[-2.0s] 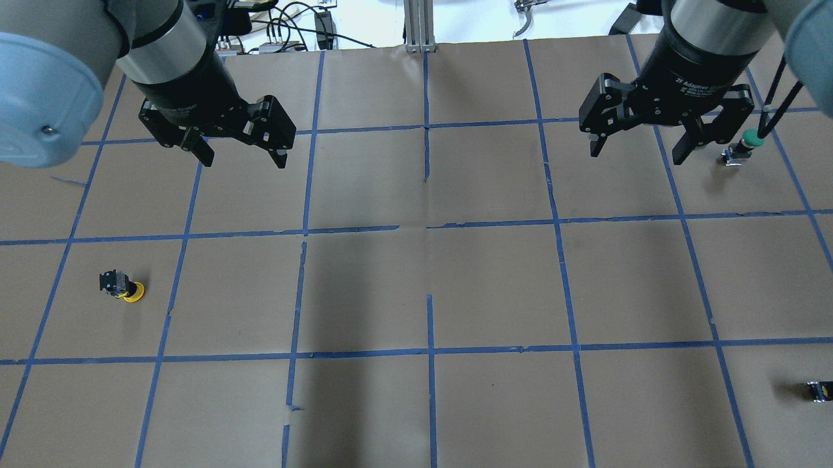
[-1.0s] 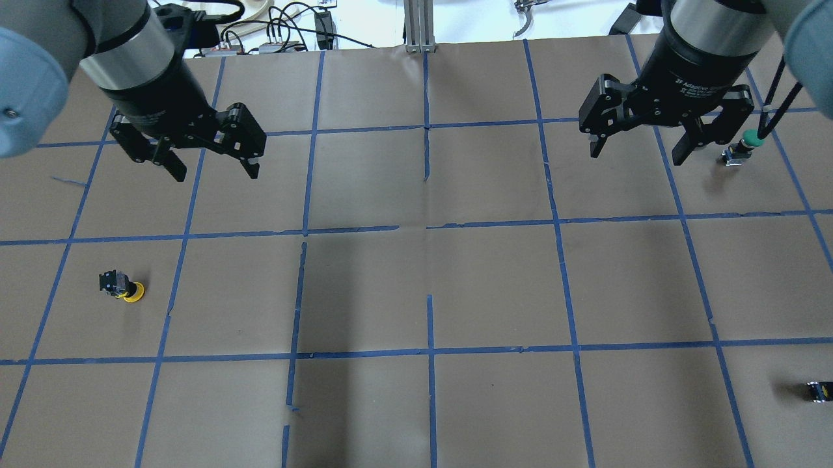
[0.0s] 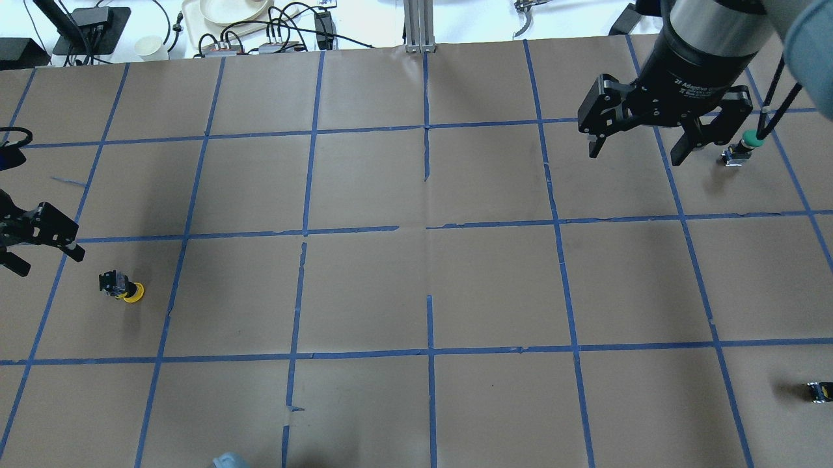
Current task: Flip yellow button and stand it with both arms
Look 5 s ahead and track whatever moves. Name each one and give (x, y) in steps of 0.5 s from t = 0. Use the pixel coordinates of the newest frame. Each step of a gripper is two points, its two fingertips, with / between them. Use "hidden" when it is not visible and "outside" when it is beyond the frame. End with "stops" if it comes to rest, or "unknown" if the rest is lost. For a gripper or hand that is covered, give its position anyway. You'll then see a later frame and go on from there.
yellow push button: (121, 286) (121, 286) (121, 286) (131, 281) (162, 258) (264, 204) (366, 153) (424, 134) (443, 151) (449, 180) (455, 176)
robot's left gripper: (28, 270)/(79, 256) (71, 278)/(115, 265) (89, 290)/(131, 276) (109, 290)/(126, 284) (144, 261)/(156, 256) (249, 213)/(255, 206) (360, 163)/(362, 154) (420, 145)/(420, 135) (445, 180)/(444, 174) (445, 195)/(441, 191) (448, 189)/(443, 186)
robot's right gripper: (596, 152)/(670, 160) (595, 152)/(670, 160) (596, 151)/(671, 159) (597, 149)/(672, 158) (598, 148)/(673, 156) (599, 149)/(674, 156) (597, 148)/(672, 156) (595, 153)/(668, 163) (585, 134)/(652, 164) (564, 108)/(617, 159) (519, 102)/(556, 167)

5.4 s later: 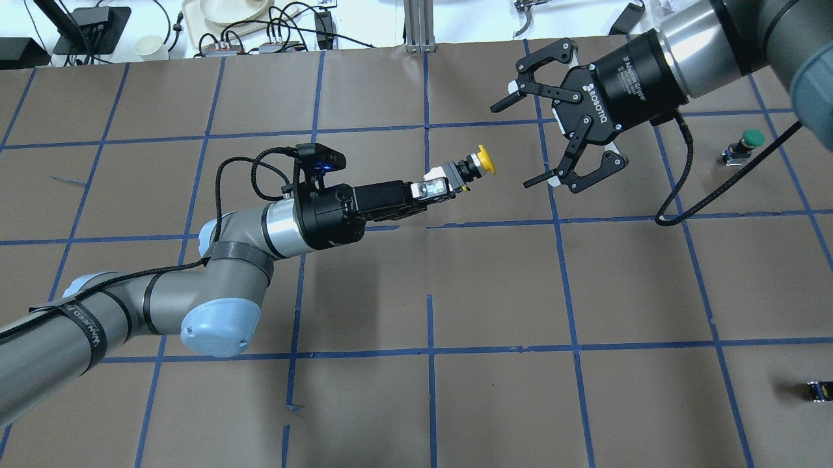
yellow push button: (459, 173) (464, 171) (464, 164) (463, 160) (463, 160) (476, 155) (495, 147) (539, 157) (633, 198) (706, 212) (750, 227)
robot's left gripper: (455, 188)/(450, 184) (459, 187)/(454, 183) (460, 178)/(454, 173) (460, 175)/(454, 170) (460, 176)/(455, 171) (461, 176)/(455, 171) (458, 179)/(443, 161) (445, 178)/(455, 153) (424, 158)/(464, 134) (345, 191)/(402, 175) (257, 186)/(322, 171)
robot's right gripper: (495, 113)/(525, 181) (483, 114)/(509, 183) (478, 126)/(503, 191) (477, 122)/(498, 184) (473, 123)/(490, 177) (473, 136)/(482, 167) (478, 128)/(488, 159) (531, 127)/(545, 155) (624, 183)/(650, 196) (688, 198)/(714, 201) (744, 220)/(769, 220)

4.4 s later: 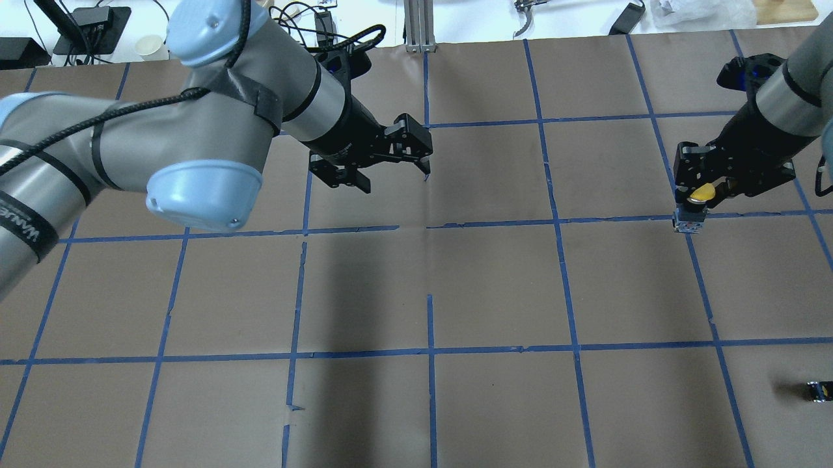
yellow push button: (694, 208) (738, 223) (782, 237) (788, 245) (790, 253) stops
robot's left gripper: (373, 186)/(426, 168) (277, 191)/(341, 176) (217, 179)/(285, 170) (192, 173)/(261, 169) (191, 170)/(259, 166) (188, 170)/(257, 166) (184, 169)/(253, 165) (183, 170)/(252, 165) stops
robot's right gripper: (678, 197)/(705, 202) (727, 212)/(753, 212) (774, 233)/(796, 232) (782, 241)/(803, 240) (784, 249)/(804, 249) (780, 252)/(800, 251) (780, 250)/(800, 250) (778, 246)/(823, 249) (800, 211)/outside (728, 163)/(795, 173) (609, 171)/(680, 176)

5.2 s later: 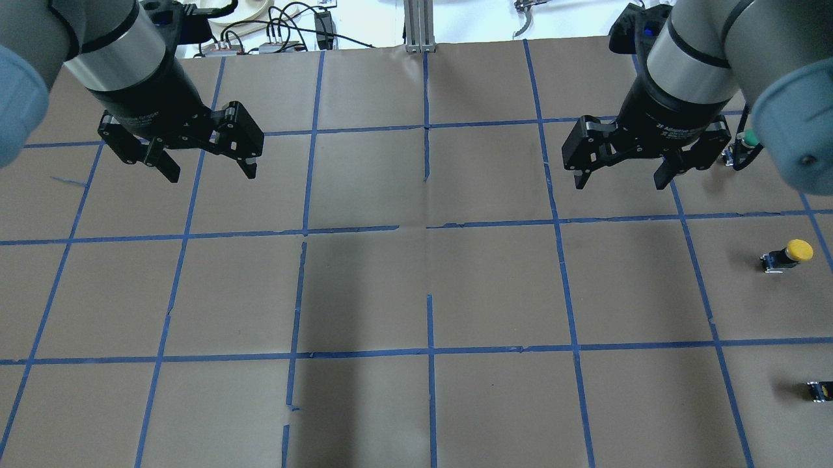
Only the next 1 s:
robot's right gripper: (583, 181)/(655, 183) (593, 179)/(666, 182) (600, 176)/(673, 181)

